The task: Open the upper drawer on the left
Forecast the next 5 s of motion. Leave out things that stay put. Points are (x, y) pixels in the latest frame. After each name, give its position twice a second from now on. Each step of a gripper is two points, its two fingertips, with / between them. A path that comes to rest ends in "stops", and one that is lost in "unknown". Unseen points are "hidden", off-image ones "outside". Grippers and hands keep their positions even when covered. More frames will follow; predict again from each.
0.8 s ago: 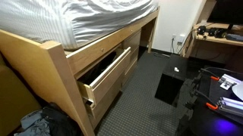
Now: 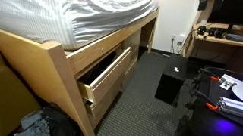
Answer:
gripper: (214, 11)/(201, 11) (203, 44)/(184, 47) (196, 56)/(176, 57) (169, 71)/(152, 65) (165, 70)/(148, 63) (155, 82)/(140, 76) (143, 75)/(133, 68) (140, 76)/(131, 68) (122, 71)/(110, 63) (113, 68)/(102, 59) (117, 79)/(107, 70)

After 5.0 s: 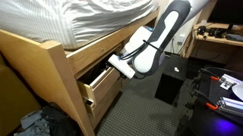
light wooden drawer: (105, 74) (105, 74) (105, 74) (105, 74) (105, 74) (105, 74) (105, 74) (105, 74) (105, 74) (107, 75) (110, 76)
gripper: (117, 79)/(107, 70) (120, 79)/(110, 71) (119, 79)/(110, 71) (107, 71)/(96, 63) (107, 72)/(98, 64) (108, 75)/(99, 66) (103, 78)/(93, 70) (105, 76)/(95, 68) (110, 85)/(100, 78) (112, 87)/(101, 81) (120, 82)/(107, 79)

